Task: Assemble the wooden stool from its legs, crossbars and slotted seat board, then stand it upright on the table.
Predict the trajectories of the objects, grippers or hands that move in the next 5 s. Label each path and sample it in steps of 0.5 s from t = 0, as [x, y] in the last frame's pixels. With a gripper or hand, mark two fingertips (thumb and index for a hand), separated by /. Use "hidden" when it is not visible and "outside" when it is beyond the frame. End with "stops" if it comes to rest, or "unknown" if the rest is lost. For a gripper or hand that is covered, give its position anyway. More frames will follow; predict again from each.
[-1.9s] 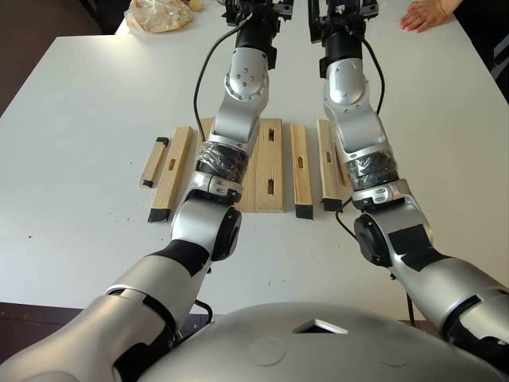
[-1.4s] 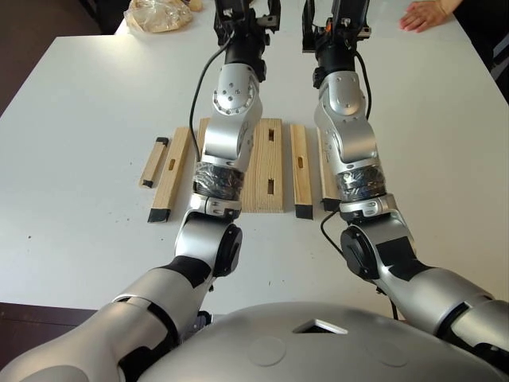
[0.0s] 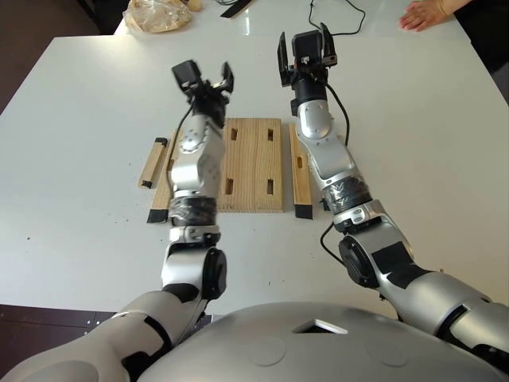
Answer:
short wooden crossbar with two black ends: [154, 162] [154, 162] [154, 162] hidden hidden hidden [267, 15] [289, 28] [294, 30] [296, 38] [315, 83]
left gripper: [189, 65]/[227, 62] [165, 115]/[195, 116] [141, 165]/[164, 170] [156, 127]/[176, 131] [182, 56]/[200, 58] [212, 7]/[228, 8] [250, 36]/[262, 43] [263, 50]/[274, 62] [265, 62]/[275, 76] [263, 75]/[274, 90] [245, 68]/[264, 74]
right gripper: [283, 32]/[322, 22] [279, 38]/[317, 27] [274, 44]/[311, 32] [276, 34]/[309, 24] [280, 15]/[308, 11] [293, 0]/[317, 0] [333, 0]/[363, 0] [355, 0]/[382, 0] [348, 0]/[369, 0] [327, 11]/[341, 10] [326, 66]/[334, 60]
human hand: [406, 6]/[398, 22] outside outside outside outside [460, 24]/[463, 33] [460, 23]/[464, 31] outside outside outside outside

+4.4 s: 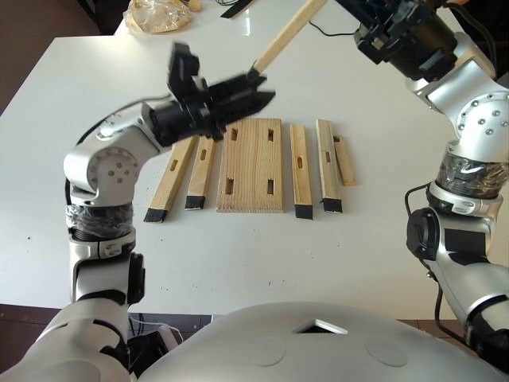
short wooden crossbar with two black ends: [293, 29] [312, 74] [330, 119] [339, 143] [338, 143] [340, 140] [345, 140] [345, 140] [345, 140] [345, 140] [341, 139]
left gripper: [266, 76]/[276, 93] [249, 69]/[266, 77] [231, 62]/[256, 61] [228, 63]/[256, 59] [233, 67]/[261, 64] [230, 67]/[258, 64] [223, 67]/[251, 63] [224, 76]/[251, 72] [214, 67]/[242, 62] [205, 58]/[234, 52] [199, 53]/[228, 46]
right gripper: [328, 0]/[342, 0] [327, 55]/[335, 50] [326, 111]/[329, 99] [327, 137]/[329, 124] [323, 136]/[326, 123] [325, 117]/[333, 96] [329, 93]/[345, 64] [315, 82]/[333, 66] [315, 119]/[335, 105] [314, 156]/[338, 143] [317, 178]/[342, 166]

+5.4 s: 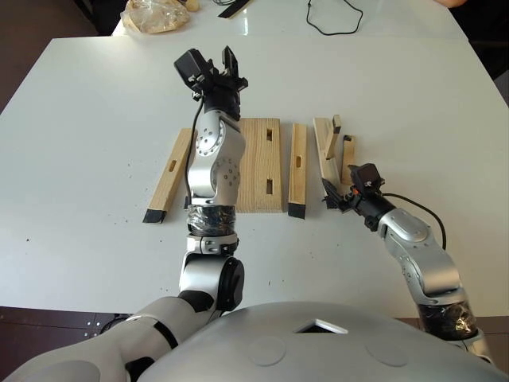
short wooden crossbar with two black ends: [332, 137] [332, 137] [344, 138] [329, 132] [342, 51] [341, 3] [332, 12] [342, 31] [319, 38] [266, 80] [240, 148]
pale slotted wooden leg with black tip: [328, 163] [328, 163] [332, 158] [325, 155] [332, 69] [317, 29] [282, 54] [264, 75] [240, 76] [203, 98] [188, 148]
left gripper: [199, 53]/[227, 45] [193, 49]/[223, 41] [201, 47]/[231, 41] [204, 51]/[232, 45] [212, 19]/[235, 17] [236, 1]/[256, 2] [271, 13]/[286, 16] [282, 39]/[289, 46] [261, 44]/[267, 55] [222, 76]/[229, 94] [208, 132]/[211, 156]
right gripper: [322, 178]/[348, 166] [313, 174]/[339, 161] [315, 179]/[342, 169] [324, 172]/[344, 164] [333, 92]/[351, 89] [332, 65]/[344, 56] [320, 107]/[327, 84] [319, 133]/[322, 110] [324, 123]/[330, 102] [339, 100]/[350, 84] [343, 100]/[359, 89]

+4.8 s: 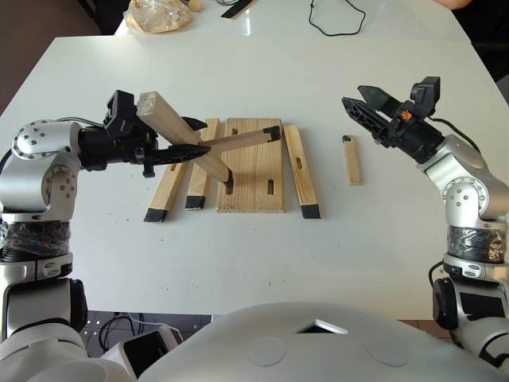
short wooden crossbar with two black ends: [241, 141] [243, 156] [256, 163] stops
slotted wooden leg with black tip: [173, 174] [173, 174] [173, 174] [173, 174] [173, 174] [172, 175] [169, 176] [171, 159] [201, 113] [232, 67] [255, 37]
pale slotted wooden leg with black tip: [188, 141] [192, 156] [207, 162] [209, 169] stops
left gripper: [208, 125]/[212, 149] [212, 141]/[215, 165] [227, 151]/[230, 175] [216, 168]/[225, 190] [184, 166]/[202, 178] [162, 172]/[185, 177] [156, 184]/[181, 187] [156, 165]/[177, 171] [186, 113]/[205, 134] [216, 61]/[234, 97] [230, 34]/[247, 77]
right gripper: [342, 99]/[357, 87] [342, 103]/[358, 92] [333, 109]/[349, 99] [333, 117]/[349, 109] [341, 119]/[358, 112] [345, 121]/[363, 116] [347, 124]/[365, 119] [343, 107]/[361, 105] [318, 66]/[337, 65] [292, 26]/[313, 24] [279, 1]/[301, 0]

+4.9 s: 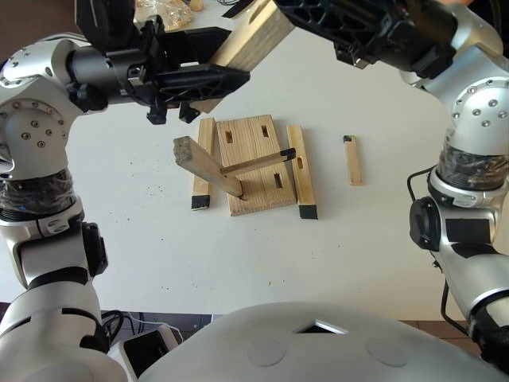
short wooden crossbar with two black ends: [258, 162] [258, 162] [258, 162] [254, 164] [241, 169] [241, 169] [239, 172] [240, 168] [246, 155] [251, 146] [249, 144]
slotted wooden leg with black tip: [249, 41] [281, 25] [309, 35] [323, 131] [323, 139] [313, 147] [311, 154] [306, 151] [303, 140] [302, 136] [297, 136]
slotted wooden seat board: [253, 165] [253, 165] [253, 165] [252, 166] [247, 169] [247, 169] [247, 170] [247, 167] [253, 159] [257, 152] [257, 150]
pale slotted wooden leg with black tip: [208, 168] [208, 168] [208, 168] [204, 168] [188, 169] [188, 169] [187, 171] [188, 165] [196, 151] [203, 141] [201, 138]
left gripper: [233, 32]/[251, 76] [218, 43]/[234, 79] [193, 55]/[207, 75] [137, 72]/[152, 58] [131, 98]/[142, 80] [135, 103]/[146, 85] [136, 105]/[147, 87] [140, 105]/[150, 87] [137, 97]/[150, 80] outside [264, 66]/[285, 72]
right gripper: [274, 2]/[296, 0] [299, 1]/[319, 0] [315, 28]/[331, 23] [298, 141]/[303, 118] [295, 155]/[298, 129] [288, 159]/[290, 136] [287, 165]/[288, 142] [283, 163]/[283, 141] [279, 153]/[281, 131] [279, 149]/[281, 127] [275, 149]/[277, 127]

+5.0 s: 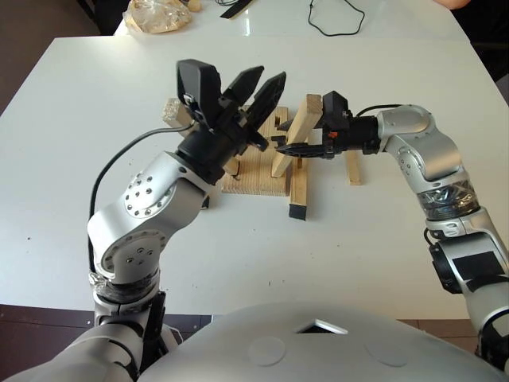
short wooden crossbar with two black ends: [249, 144] [249, 144] [250, 139] [252, 135] [253, 135] [258, 135] [264, 138] [267, 137] [268, 136] [270, 136] [274, 135]
slotted wooden leg with black tip: [297, 136] [297, 136] [296, 133] [296, 129] [298, 127] [302, 128] [309, 129] [312, 127] [313, 126] [314, 125] [319, 124]
slotted wooden seat board: [257, 150] [257, 150] [260, 147] [261, 144] [261, 143] [262, 143] [265, 146] [267, 146] stops
slotted wooden leg with black tip: [300, 173] [300, 173] [300, 173] [300, 173] [300, 173] [300, 173] [309, 174] stops
pale slotted wooden leg with black tip: [201, 138] [201, 138] [203, 133] [205, 127] [206, 125] [213, 123] [221, 129] [224, 129] [225, 127] [227, 127] [232, 126]
left gripper: [264, 66]/[285, 72] [261, 112]/[272, 113] [259, 125]/[266, 125] [266, 126]/[274, 125] [191, 94]/[201, 91] [182, 78]/[190, 76] [191, 100]/[201, 101] [175, 120]/[185, 118] [182, 122]/[190, 119] [204, 116]/[210, 115] [209, 107]/[216, 105]
right gripper: [275, 149]/[277, 127] [275, 149]/[276, 127] [274, 145]/[276, 124] [275, 142]/[278, 122] [277, 141]/[280, 120] [282, 142]/[283, 120] [289, 143]/[289, 122] [319, 149]/[323, 120] [337, 123]/[350, 106] [329, 107]/[340, 102] [338, 102]/[346, 97]

